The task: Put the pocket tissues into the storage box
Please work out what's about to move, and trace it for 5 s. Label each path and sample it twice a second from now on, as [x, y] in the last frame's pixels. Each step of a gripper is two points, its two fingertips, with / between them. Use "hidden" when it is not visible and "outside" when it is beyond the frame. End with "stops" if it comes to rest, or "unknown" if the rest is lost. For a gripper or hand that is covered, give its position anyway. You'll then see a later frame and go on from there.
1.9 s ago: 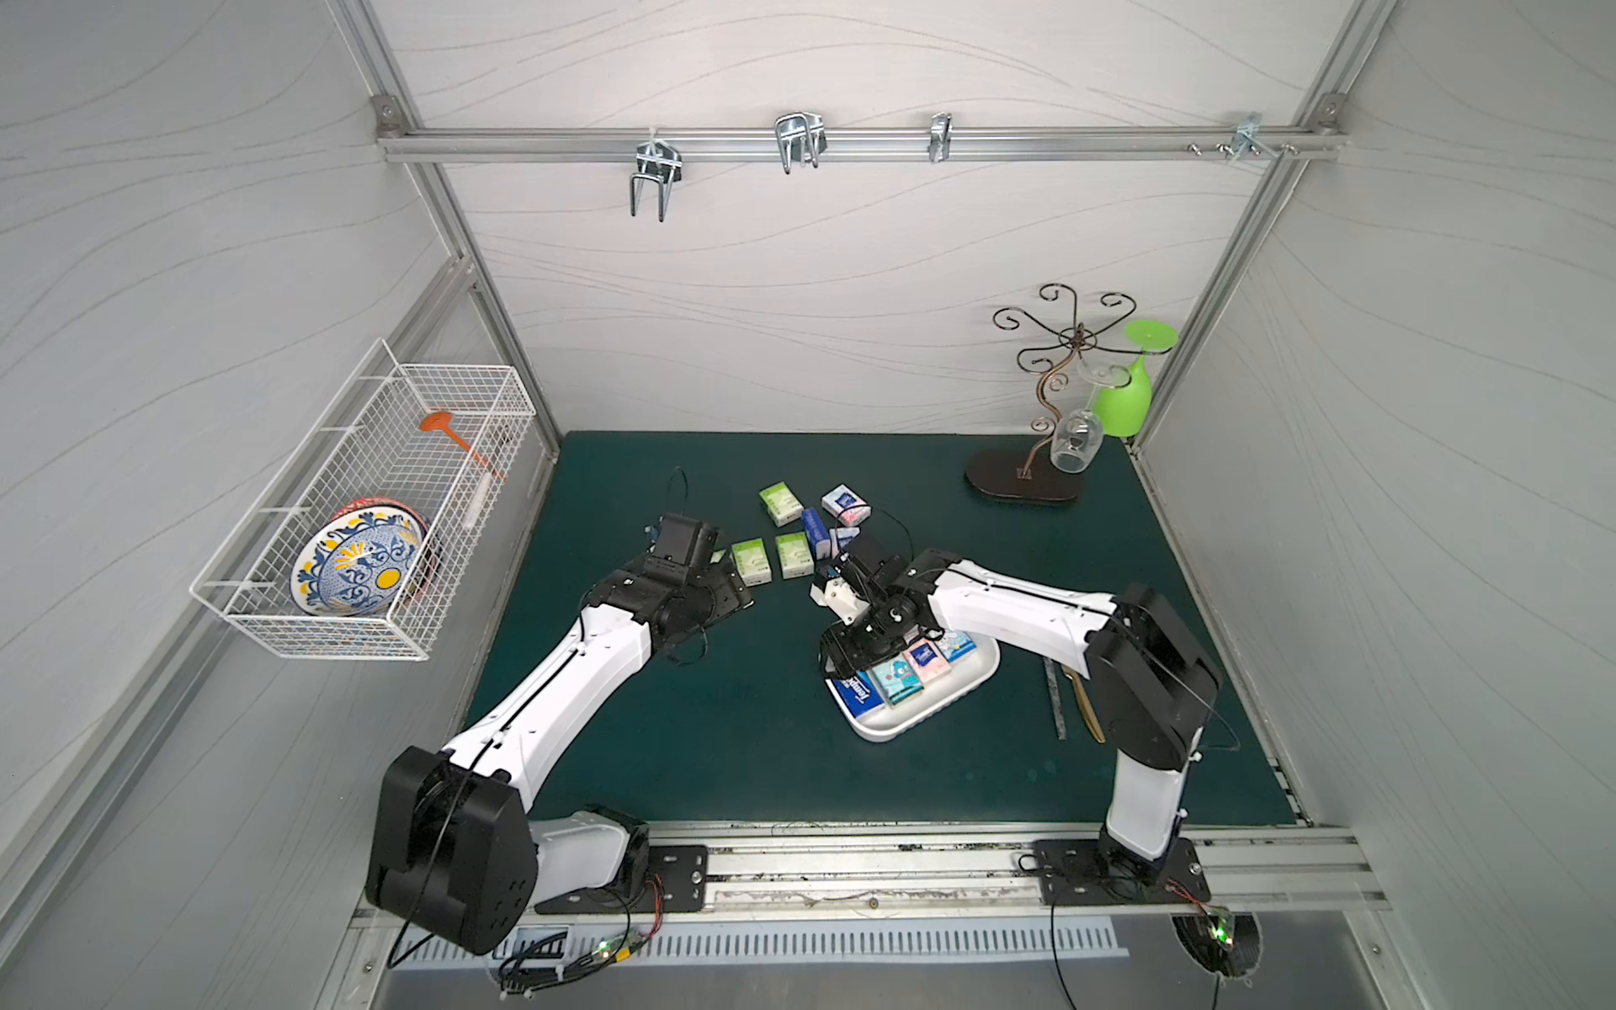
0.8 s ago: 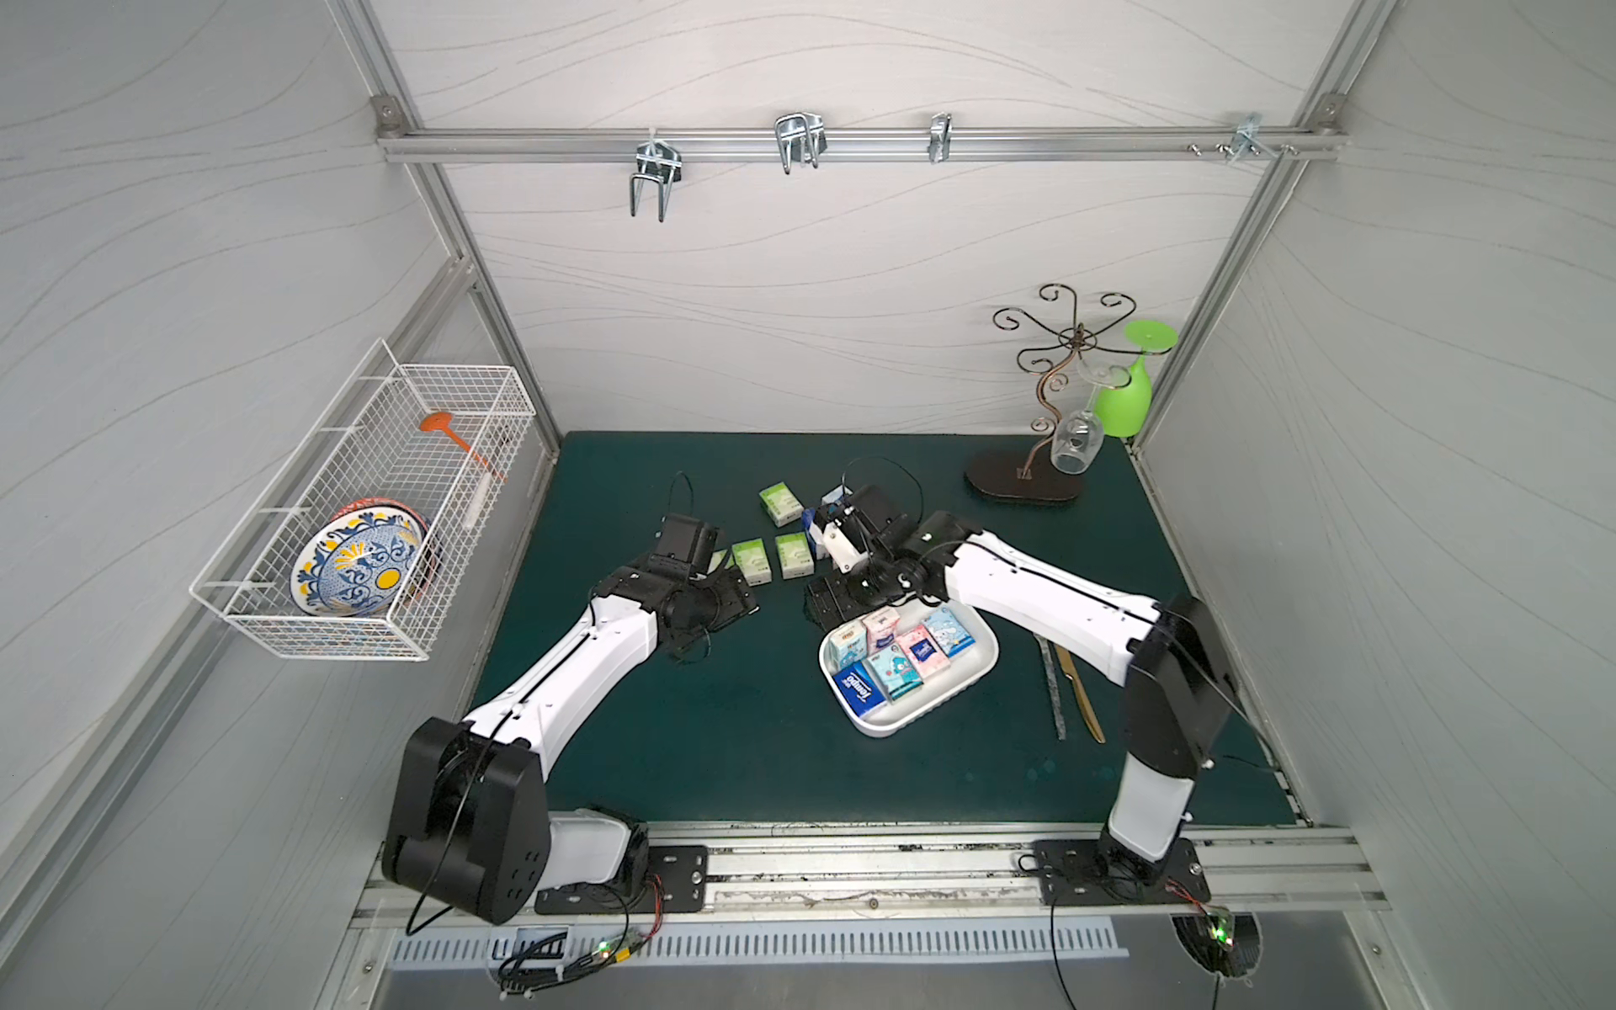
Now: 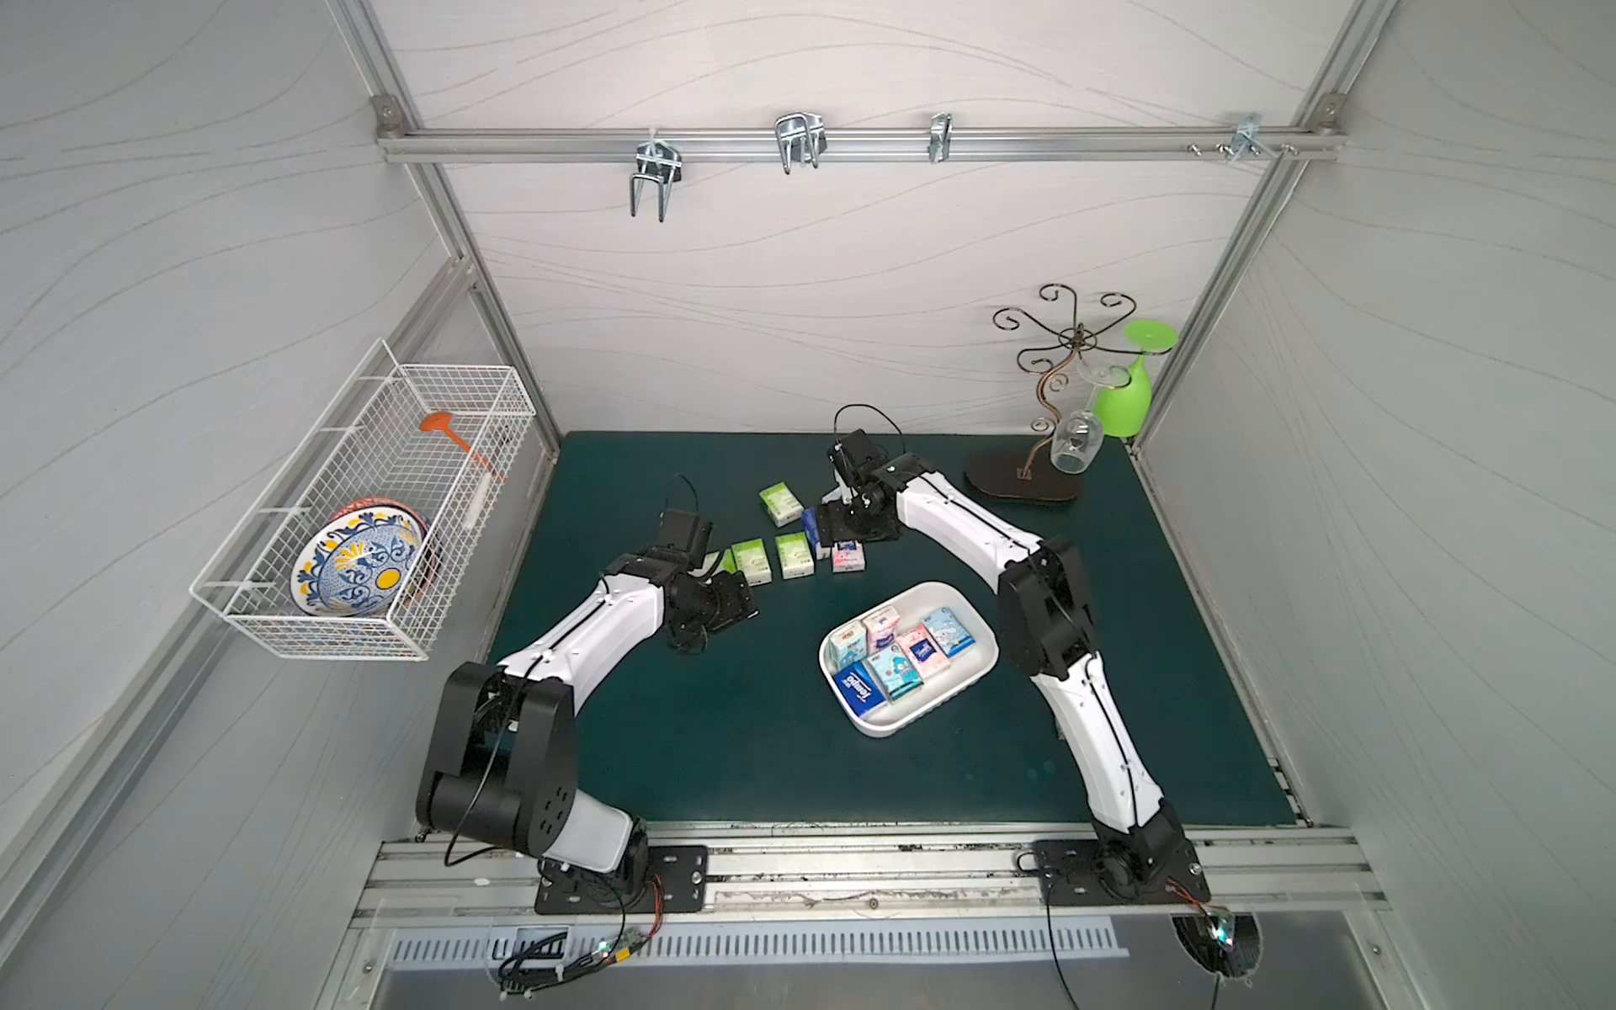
pink tissue pack: [846, 548] [846, 548] [846, 548] [850, 546] [854, 546] [858, 548] [899, 557] [907, 582] [909, 607] stops
right gripper: [851, 540]/[823, 535] [857, 546]/[825, 545] [858, 554]/[826, 554] [864, 552]/[831, 552] [869, 550]/[837, 550] [874, 550]/[843, 550] [907, 570]/[883, 550] [913, 596]/[890, 573] [911, 616]/[890, 595] [917, 617]/[899, 590] [933, 640]/[920, 613]

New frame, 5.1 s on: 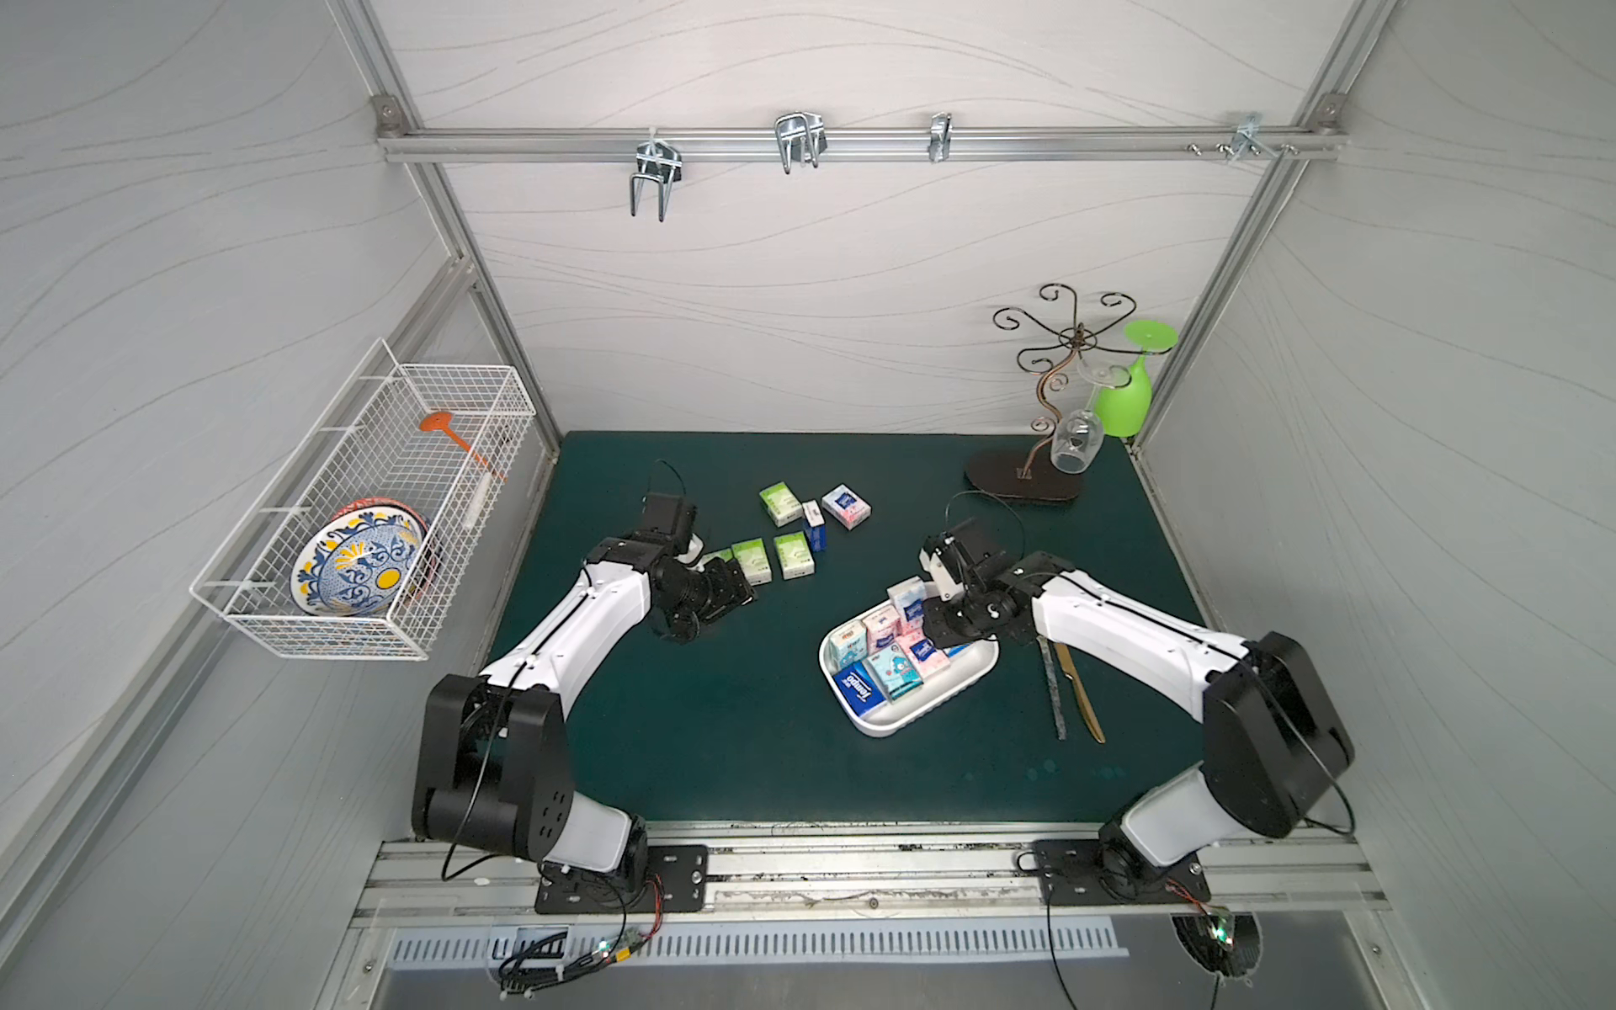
dark blue tissue pack: [816, 528] [816, 528] [816, 528] [816, 528] [816, 528] [816, 528] [816, 528] [824, 550] [837, 587] [851, 624] [871, 694]
left gripper: [750, 598]/[735, 561] [749, 598]/[734, 561] [748, 598]/[733, 562] [747, 598]/[732, 563] [769, 579]/[766, 547] [796, 546]/[807, 524] [806, 526]/[829, 510] [811, 544]/[836, 529] [822, 581]/[846, 565] [832, 617]/[855, 602] [866, 684]/[891, 677]
right gripper: [937, 646]/[924, 619] [927, 643]/[913, 613] [923, 637]/[909, 608] [919, 631]/[904, 603] [924, 624]/[909, 593] [948, 604]/[937, 572] [980, 590]/[974, 558] [989, 590]/[984, 558] [983, 592]/[979, 561] stops

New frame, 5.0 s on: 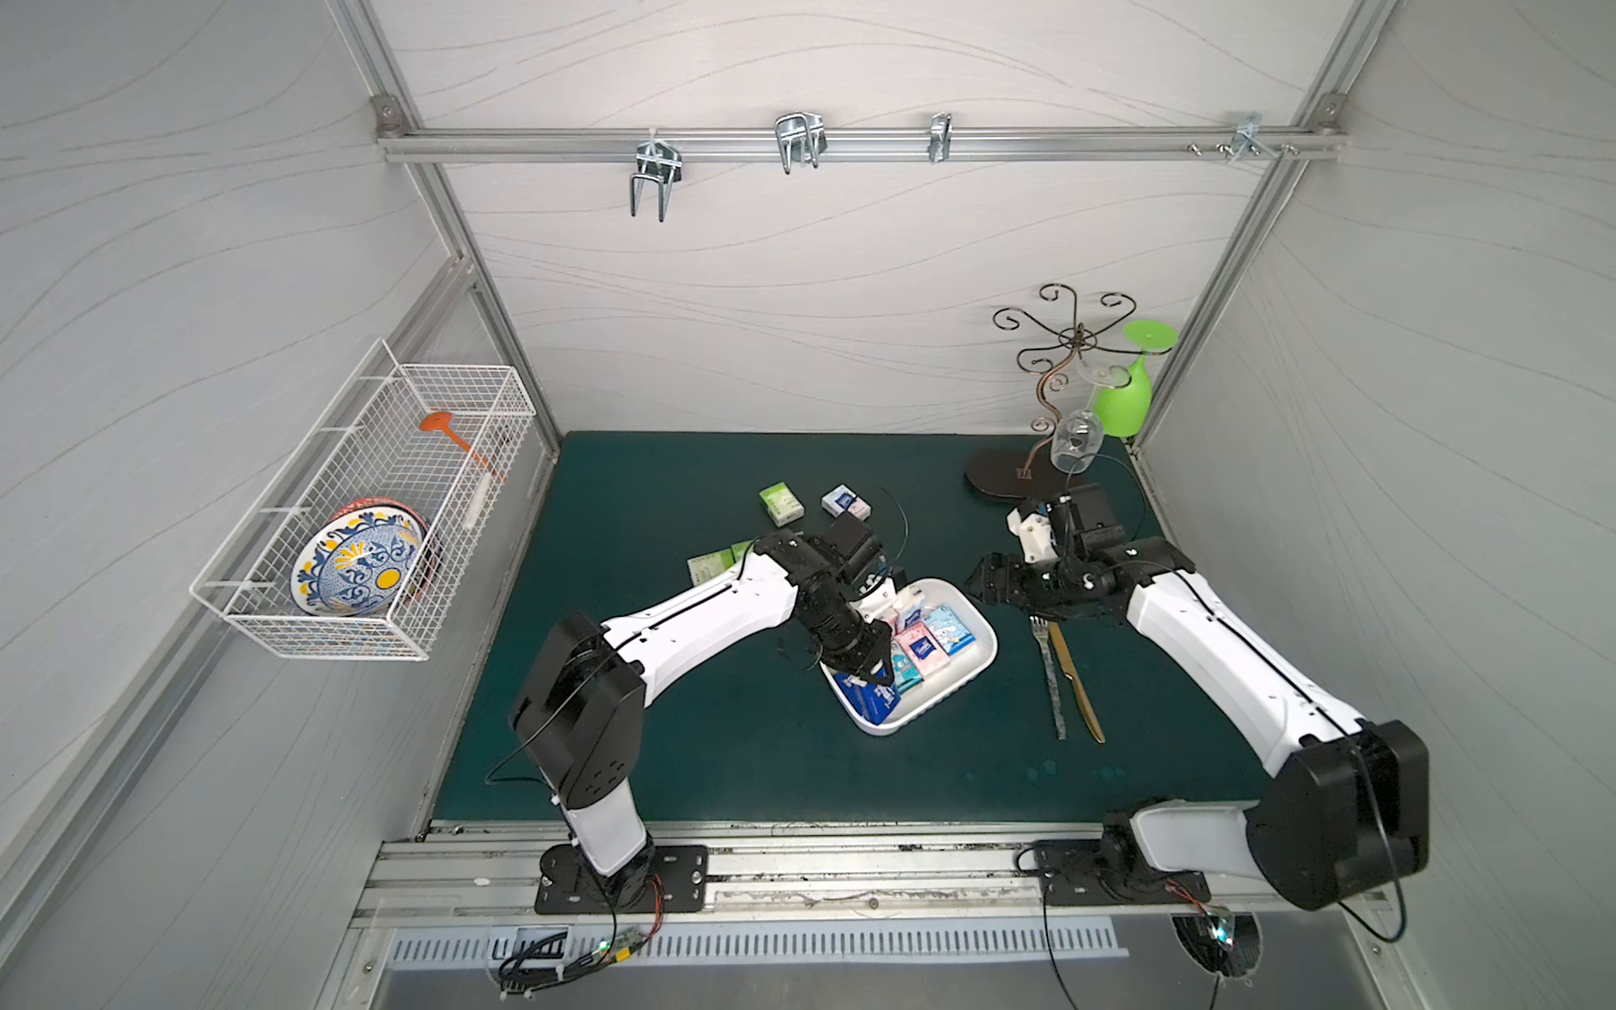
green tissue pack: [750, 561] [750, 561] [750, 561] [750, 561] [750, 561] [751, 561] [752, 562] [752, 563] [756, 563] [756, 563] [787, 588]
left gripper: [866, 684]/[891, 677] [866, 679]/[894, 674] [871, 689]/[904, 682] [864, 677]/[891, 667] [817, 599]/[837, 576] [788, 578]/[810, 559] [764, 572]/[790, 560] [740, 566]/[770, 561] [743, 566]/[772, 561] [742, 567]/[771, 562] [770, 592]/[803, 585]
right gripper: [975, 598]/[972, 568] [975, 598]/[972, 568] [972, 609]/[972, 581] [972, 611]/[970, 583] [955, 622]/[953, 596] [956, 622]/[954, 596] [962, 620]/[959, 594] [967, 619]/[965, 591] stops

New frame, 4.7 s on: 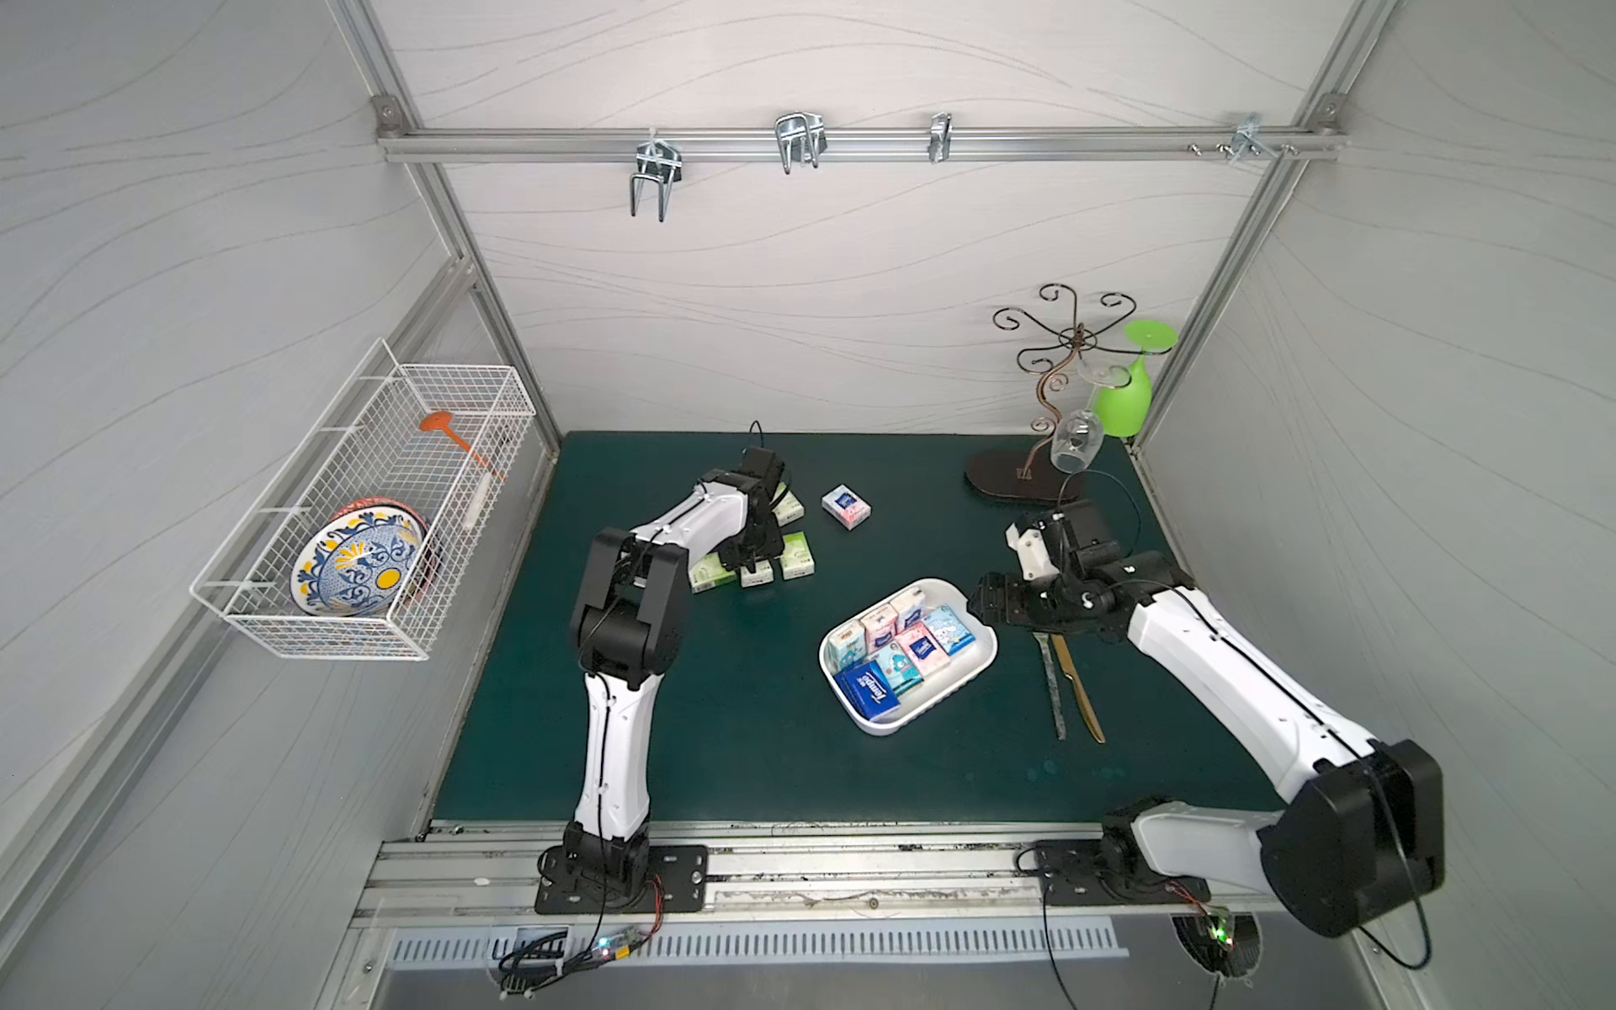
green tissue pack: [755, 563] [808, 604] [862, 645] [895, 667] stops
left gripper: [740, 568]/[770, 563] [789, 608]/[826, 599] [839, 648]/[881, 635] [869, 666]/[914, 649] [870, 651]/[916, 631] [847, 633]/[892, 611] [750, 609]/[793, 589] [704, 589]/[742, 569] [701, 554]/[739, 538] [701, 557]/[739, 541] [705, 584]/[741, 567]
right gripper: [980, 621]/[977, 591] [973, 617]/[971, 589] [966, 613]/[966, 587] [955, 616]/[955, 589] [938, 627]/[936, 599] [917, 641]/[914, 610] [885, 656]/[884, 625] [873, 657]/[872, 627] [893, 648]/[888, 617] [904, 643]/[897, 612] [909, 642]/[901, 610]

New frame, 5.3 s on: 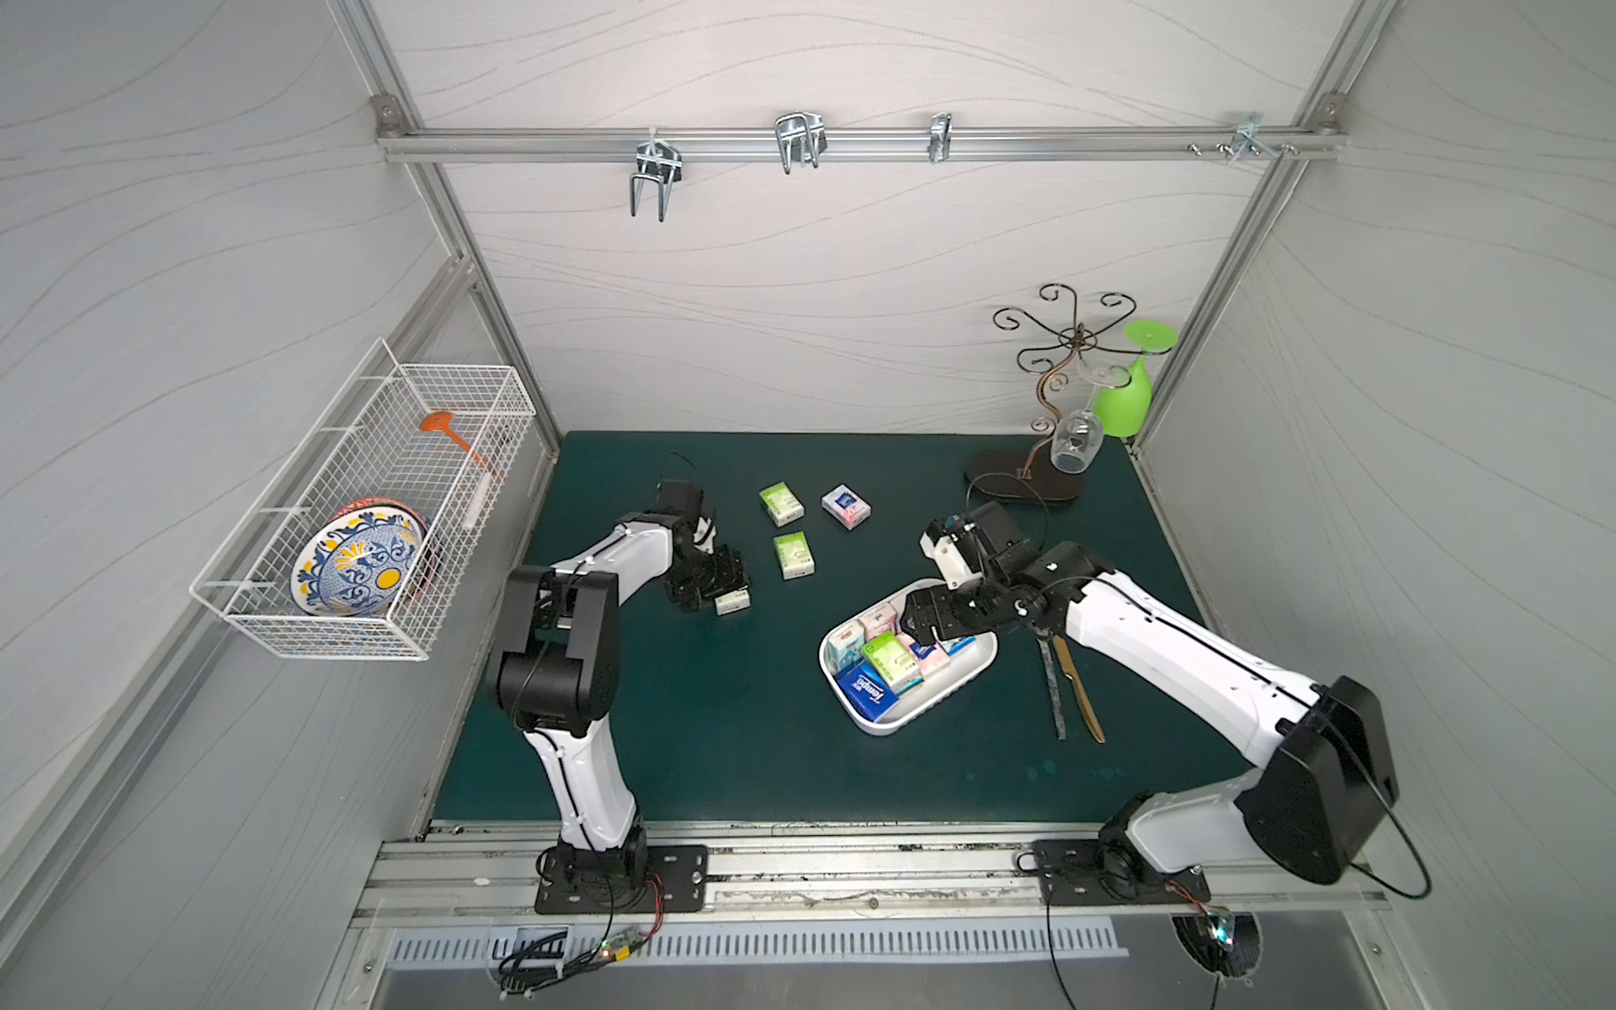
green tissue pack: [727, 591] [725, 585] [723, 583] [724, 583] [727, 581] [742, 578] hidden [744, 578] [743, 578] [749, 574] [756, 565]
left gripper: [707, 601]/[742, 583] [705, 593]/[749, 573] [701, 584]/[750, 559] [702, 585]/[747, 561] [710, 588]/[742, 566] [732, 591]/[765, 571] [740, 603]/[773, 578] [726, 597]/[760, 569] [724, 590]/[758, 563] [731, 587]/[760, 561] [738, 580]/[766, 550]
right gripper: [912, 641]/[904, 609] [918, 643]/[910, 611] [917, 642]/[910, 609] [924, 643]/[917, 610] [934, 641]/[929, 609] [962, 644]/[957, 611] stops

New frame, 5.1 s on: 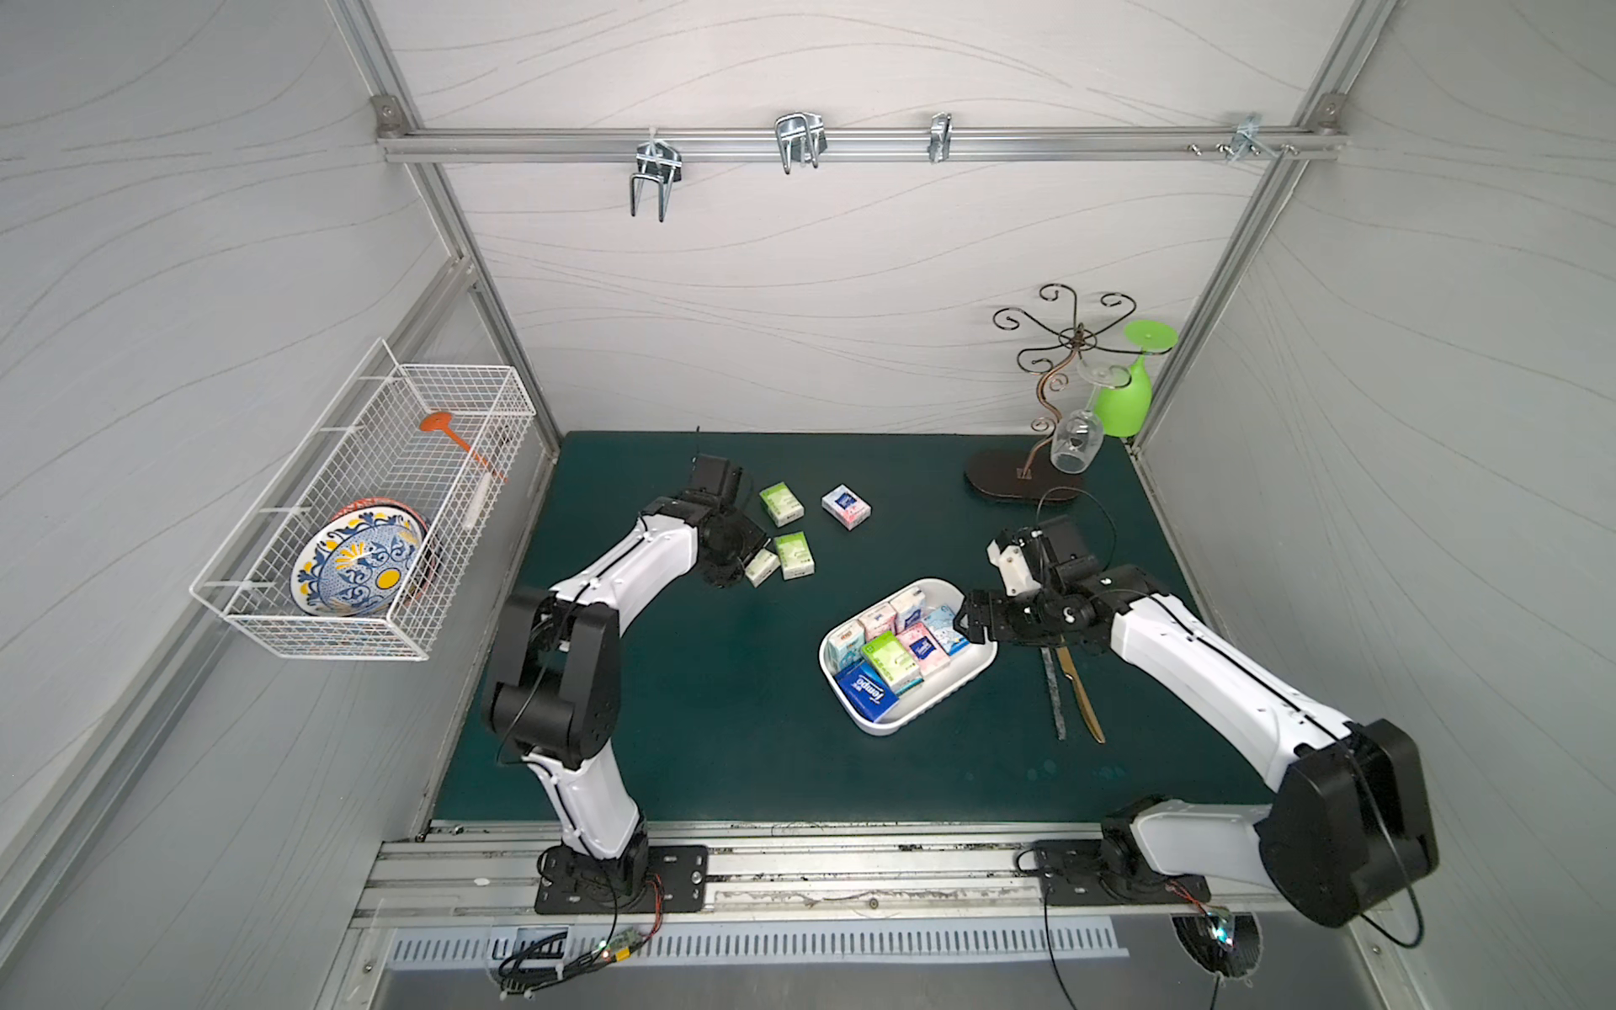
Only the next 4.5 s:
dark blue tissue pack: [869, 684] [869, 684] [869, 684] [869, 684] [867, 685] [839, 692] [826, 695] stops
green tissue pack: [891, 662] [891, 662] [891, 662] [891, 662] [890, 662] [867, 669] [856, 674] stops
green tissue pack: [758, 563] [879, 624] [913, 642] [930, 649] [933, 650] [914, 660] [905, 667] stops
white storage box: [909, 656] [909, 656] [909, 656] [909, 656] [907, 657] [885, 664] [875, 669] stops
left gripper: [740, 578]/[768, 548] [864, 636]/[894, 609] [894, 654]/[930, 627] [897, 634]/[933, 606] [876, 589]/[911, 562] [795, 567]/[830, 547] [767, 554]/[803, 538] stops
right gripper: [965, 641]/[960, 609] [972, 634]/[967, 603] [988, 632]/[985, 602] [982, 626]/[980, 599] [960, 620]/[958, 597] [936, 643]/[932, 618] [932, 648]/[928, 623] [943, 643]/[940, 617] [960, 636]/[956, 607] [967, 634]/[962, 603]

